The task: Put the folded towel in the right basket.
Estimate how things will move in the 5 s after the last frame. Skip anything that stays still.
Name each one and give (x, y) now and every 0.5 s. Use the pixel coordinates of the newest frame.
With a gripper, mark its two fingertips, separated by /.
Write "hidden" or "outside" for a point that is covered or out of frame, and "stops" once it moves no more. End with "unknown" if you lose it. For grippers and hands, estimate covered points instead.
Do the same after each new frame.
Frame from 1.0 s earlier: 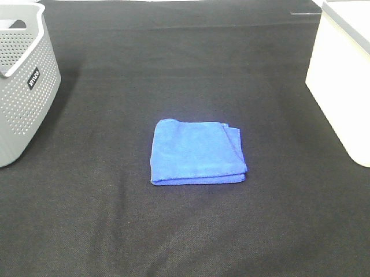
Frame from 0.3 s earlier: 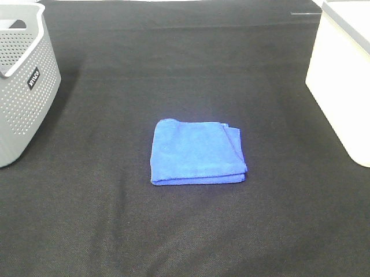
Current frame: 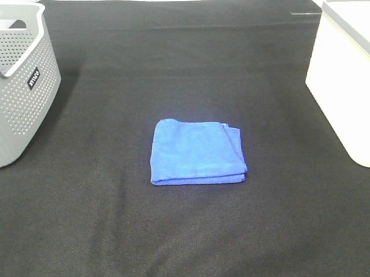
folded blue towel: (198, 152) (198, 152) (198, 152) (198, 152) (198, 152) (198, 152) (198, 152) (198, 152) (198, 152) (195, 153) (195, 138)
black robot gripper: outside outside outside outside outside outside (335, 70)/(369, 103) (270, 83)/(319, 112) (224, 119)/(264, 137) (206, 138)/(244, 151) (183, 125)/(215, 131)

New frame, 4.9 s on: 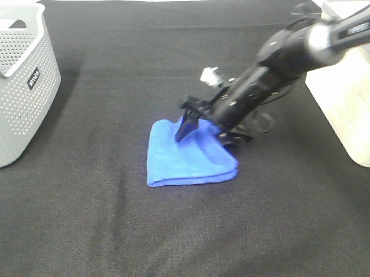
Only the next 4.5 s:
folded blue towel: (190, 153) (208, 95) (221, 53) hidden hidden hidden hidden hidden hidden hidden
black robot gripper: (177, 141)/(213, 147) (200, 82)/(219, 88) (217, 39)/(224, 44) outside outside outside outside outside outside outside

